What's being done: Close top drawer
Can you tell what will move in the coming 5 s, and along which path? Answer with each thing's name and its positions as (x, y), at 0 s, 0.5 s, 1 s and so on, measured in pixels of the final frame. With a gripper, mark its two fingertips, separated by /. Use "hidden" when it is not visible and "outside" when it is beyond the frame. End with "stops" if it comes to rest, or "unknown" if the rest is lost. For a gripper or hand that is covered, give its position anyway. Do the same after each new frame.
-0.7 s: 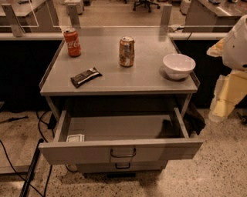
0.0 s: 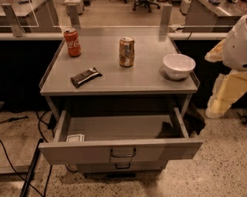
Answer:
robot gripper with yellow fingers: (210, 115)/(206, 58) (203, 110)/(202, 85) (198, 118)/(196, 114) (197, 120)/(196, 116) (197, 133)/(196, 129) (193, 154)/(192, 150) (190, 162)/(189, 159) (185, 162)/(185, 159) (178, 159)/(178, 155) (172, 156)/(171, 152) (168, 151)/(168, 147)

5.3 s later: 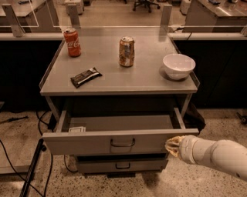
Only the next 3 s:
grey top drawer: (121, 124) (121, 118) (121, 114) (121, 110) (120, 107) stops
robot gripper with yellow fingers: (166, 147)/(166, 144) (164, 143)/(164, 139) (162, 138)/(162, 134) (159, 134)/(159, 130) (156, 129)/(156, 125) (157, 129)/(157, 126) (161, 130)/(161, 127)

